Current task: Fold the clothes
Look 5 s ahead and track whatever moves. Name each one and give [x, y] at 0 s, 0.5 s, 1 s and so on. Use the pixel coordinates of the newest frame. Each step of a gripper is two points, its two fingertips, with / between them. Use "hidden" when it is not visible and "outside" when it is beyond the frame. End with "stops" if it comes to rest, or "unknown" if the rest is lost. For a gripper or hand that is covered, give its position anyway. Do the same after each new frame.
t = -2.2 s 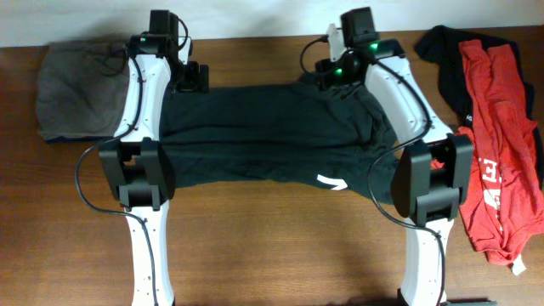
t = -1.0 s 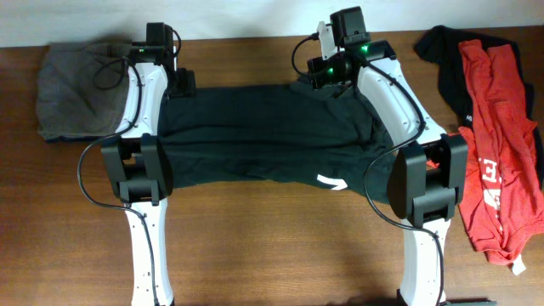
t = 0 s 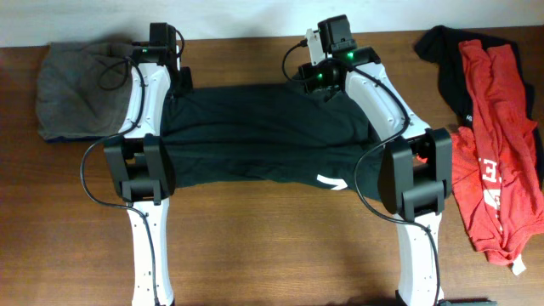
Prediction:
robot's left gripper: [177, 93]/[178, 93] [158, 98]/[180, 95] [154, 93]/[178, 93] [152, 90]/[178, 91] [161, 94]/[175, 95] [169, 97]/[169, 97] [170, 96]/[170, 96] [170, 95]/[170, 95] [170, 78]/[170, 78] [163, 71]/[163, 71] [164, 92]/[164, 92]
robot's right gripper: [301, 79]/[317, 74] [292, 80]/[309, 75] [293, 82]/[309, 77] [293, 82]/[309, 77] [293, 82]/[309, 77] [293, 81]/[309, 75] [288, 96]/[306, 88] [302, 89]/[303, 88] [348, 66]/[348, 66] [382, 76]/[382, 76] [399, 98]/[399, 98]

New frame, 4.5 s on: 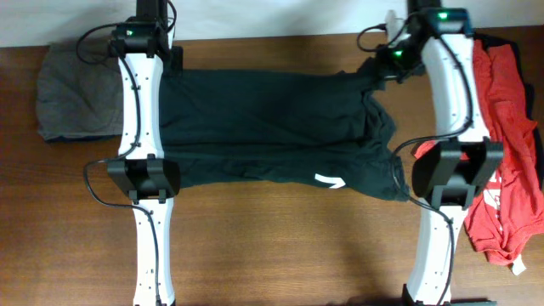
dark green T-shirt: [280, 128] [280, 136] [279, 140] [275, 140] [273, 142] [276, 147] [278, 152] stops
robot's left gripper: [163, 71]/[163, 71] [164, 92]/[164, 92] [172, 91]/[172, 91] [174, 92]/[174, 92] [167, 111]/[167, 111] [164, 131]/[164, 131] [161, 139]/[178, 138] [162, 137]/[179, 136] [161, 131]/[181, 130] [160, 128]/[183, 127] [158, 126]/[186, 125]
robot's right gripper: [382, 76]/[382, 76] [399, 98]/[399, 98] [407, 109]/[407, 109] [412, 110]/[413, 110] [399, 122]/[399, 122] [395, 129]/[395, 129] [395, 128]/[395, 128] [390, 131]/[399, 133] [391, 138]/[403, 140] [381, 151]/[381, 151] [383, 160]/[383, 160]

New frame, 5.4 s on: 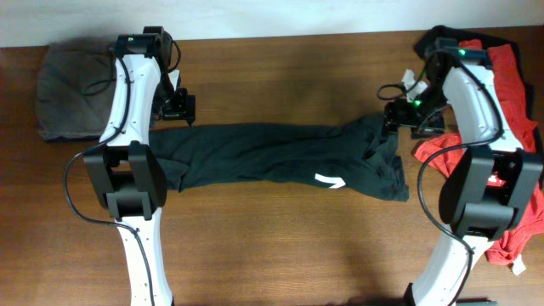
dark green T-shirt: [280, 156] [280, 156] [280, 154] [291, 150] [311, 144] [314, 144] [314, 144] [314, 144] [315, 144] [296, 143] [286, 142]
robot's left gripper: [154, 125]/[190, 123] [154, 124]/[191, 122] [154, 124]/[191, 122] [156, 123]/[193, 121] [156, 123]/[193, 121] [155, 126]/[193, 125] [149, 143]/[183, 136] [174, 161]/[203, 153] [194, 157]/[195, 157] [168, 157]/[170, 156] [164, 127]/[166, 127]
robot's right gripper: [385, 135]/[413, 138] [377, 156]/[403, 158] [371, 155]/[385, 157] [383, 152]/[383, 152] [422, 128]/[423, 129] [421, 131]/[442, 138] [425, 132]/[447, 140] stops

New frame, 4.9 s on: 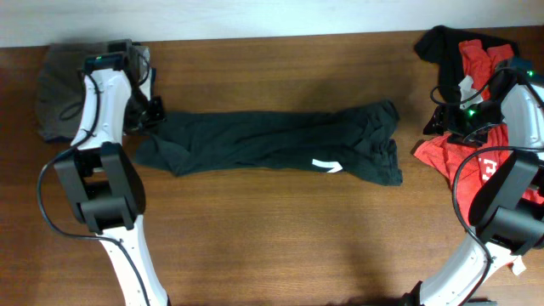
dark green T-shirt: [280, 142] [303, 142] [311, 142] [316, 142] stops
robot's left gripper: [154, 134]/[156, 133] [213, 123]/[215, 123] [241, 121]/[243, 121] [255, 109]/[258, 109] [275, 109]/[295, 114] [254, 114]/[288, 122] [269, 125]/[269, 125] [294, 153]/[294, 153] [290, 150]/[290, 150] [276, 110]/[277, 111] [221, 97]/[224, 98]
robot's right gripper: [425, 132]/[447, 140] [425, 132]/[447, 140] [425, 132]/[447, 140] [421, 132]/[444, 139] [421, 133]/[444, 140] [421, 133]/[444, 140] [420, 134]/[444, 142] [420, 134]/[443, 142] [417, 132]/[440, 139] [374, 128]/[405, 134] [364, 132]/[390, 136]

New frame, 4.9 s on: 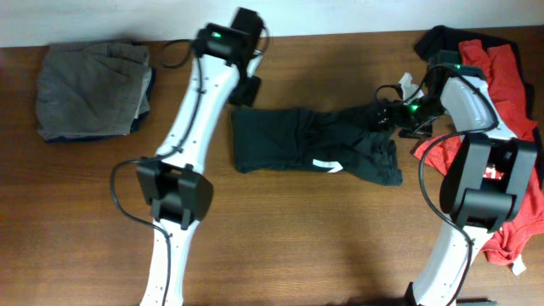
dark green T-shirt: [320, 142] [318, 143] [340, 145] [349, 140] [304, 135] [269, 142] [261, 147] [233, 165] [235, 164] [236, 162] [238, 160]
robot's left gripper: [230, 99]/[233, 100] [213, 97]/[216, 98] [210, 98]/[214, 99] [192, 97]/[195, 98] [188, 95]/[191, 95] [186, 89]/[190, 90] [168, 89]/[171, 89] [168, 85]/[172, 85] [156, 85]/[160, 85] stops
robot's right gripper: [370, 129]/[397, 134] [361, 139]/[379, 142] [394, 147]/[398, 149] [394, 132]/[396, 132] [317, 113]/[319, 113] [278, 119]/[280, 119] [273, 123]/[275, 122] [218, 172]/[234, 157] [225, 182]/[237, 168] [250, 108]/[267, 100] [248, 120]/[270, 113]

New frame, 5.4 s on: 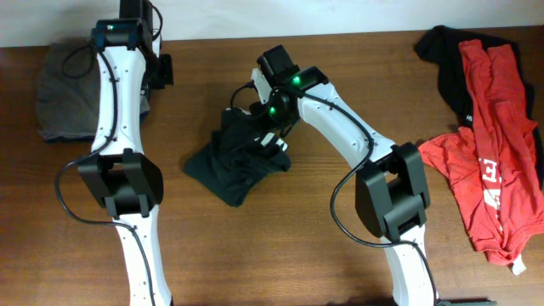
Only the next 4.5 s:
dark green T-shirt: [239, 158] [237, 159] [225, 172] [233, 163] stops
robot's left gripper: [153, 86]/[157, 86] [114, 91]/[119, 90] [104, 93]/[109, 92] stops
robot's right gripper: [257, 125]/[260, 124] [235, 141]/[235, 141] [185, 188]/[197, 172] [228, 145]/[249, 130] [244, 166]/[257, 155] [261, 156]/[273, 145] [269, 163]/[276, 156] [260, 172]/[274, 159] [265, 167]/[270, 162] [267, 170]/[267, 170]

